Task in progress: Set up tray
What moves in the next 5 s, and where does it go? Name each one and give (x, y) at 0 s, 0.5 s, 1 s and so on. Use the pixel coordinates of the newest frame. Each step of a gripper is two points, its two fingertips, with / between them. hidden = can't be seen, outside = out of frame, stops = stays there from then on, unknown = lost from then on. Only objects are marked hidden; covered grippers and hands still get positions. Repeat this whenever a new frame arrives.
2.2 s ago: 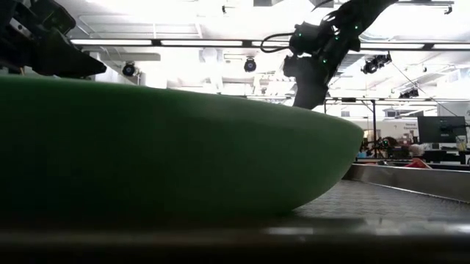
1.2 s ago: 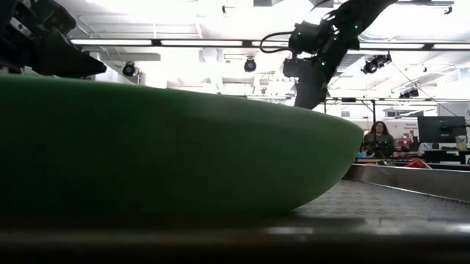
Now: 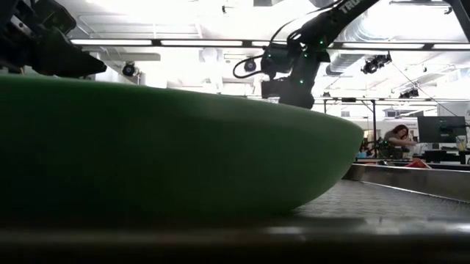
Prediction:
white bowl: hidden hidden hidden hidden hidden hidden hidden hidden (263, 109) (260, 105) (255, 98)
robot's right gripper: (280, 140)/(280, 140) (282, 145)/(282, 145) (283, 155)/(282, 154) (283, 155)/(283, 154) (282, 154)/(282, 154) (281, 152)/(281, 152) (270, 131)/(270, 131) (258, 107)/(258, 107) (258, 104)/(258, 104) (254, 99)/(254, 99) (252, 90)/(252, 90)

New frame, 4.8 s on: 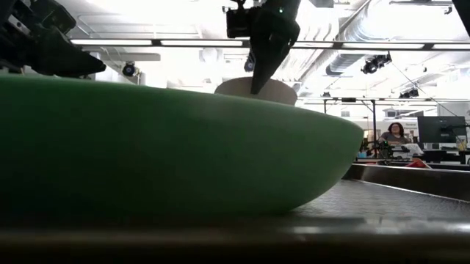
white bowl: (256, 100) (255, 95) (253, 94) (250, 91) (244, 81) (240, 75) (237, 69) (232, 62) (218, 52) (204, 42) (192, 33)
robot's right gripper: (252, 93)/(252, 93) (251, 88)/(251, 88) (249, 87)/(249, 87) (247, 83)/(247, 83) (236, 70)/(236, 70) (231, 60)/(231, 60) (227, 53)/(227, 53) (222, 35)/(222, 35) (194, 7)/(194, 7) outside outside

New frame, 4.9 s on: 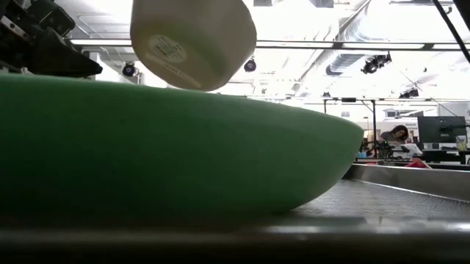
white bowl: (193, 34) (189, 29) (185, 23) (181, 18) (185, 20) (187, 25) (184, 40) (178, 50) (172, 61) (166, 68) (162, 71)

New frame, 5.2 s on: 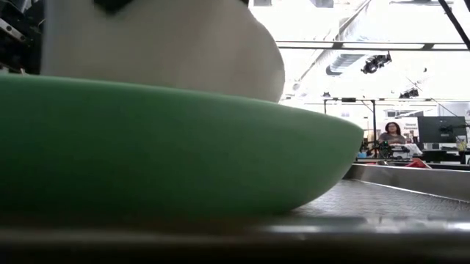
white bowl: (160, 72) (149, 78) (142, 79) (134, 85) (126, 90) (117, 95) stops
robot's right gripper: (100, 2)/(100, 2) (78, 9)/(78, 9) outside/(78, 8) outside/(86, 19) outside/(91, 27) outside/(91, 1) outside outside (258, 36)/(260, 43) (257, 69)/(262, 71) (251, 85)/(257, 85)

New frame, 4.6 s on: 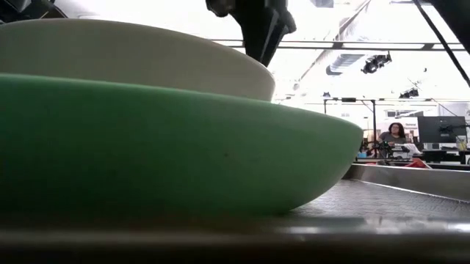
robot's left gripper: (94, 61)/(88, 57) (93, 61)/(88, 57) (93, 61)/(88, 57) (96, 63)/(91, 59) (96, 63)/(92, 59) (98, 64)/(94, 59) (98, 64)/(94, 59) (100, 65)/(96, 61) (100, 67)/(97, 63) (100, 77)/(97, 74) (98, 82)/(95, 79)
robot's right gripper: (255, 73)/(260, 75) (251, 87)/(257, 87) (254, 78)/(259, 79) (263, 43)/(268, 45) (302, 62)/(307, 62) (335, 77)/(341, 79) (335, 96)/(342, 98) (335, 118)/(343, 121) (338, 150)/(345, 151) (333, 158)/(340, 160) (330, 158)/(337, 159)

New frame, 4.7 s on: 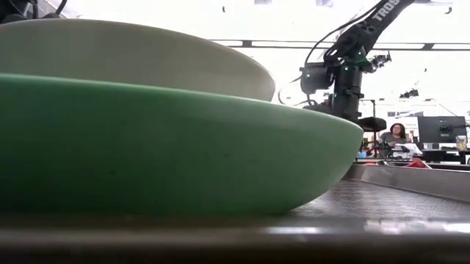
red cloth napkin: (400, 166) (400, 166) (400, 166) (400, 166) (400, 166) (400, 166) (400, 166) (400, 166) (389, 166) (363, 162) (348, 160)
robot's right gripper: (332, 158)/(339, 159) (332, 165)/(339, 166) (326, 165)/(333, 165) (328, 159)/(335, 159) (339, 168)/(346, 167) (338, 174)/(345, 173) (343, 174)/(343, 174) (343, 174)/(343, 174) (335, 167)/(335, 167) (322, 146)/(322, 146) (312, 138)/(312, 138)

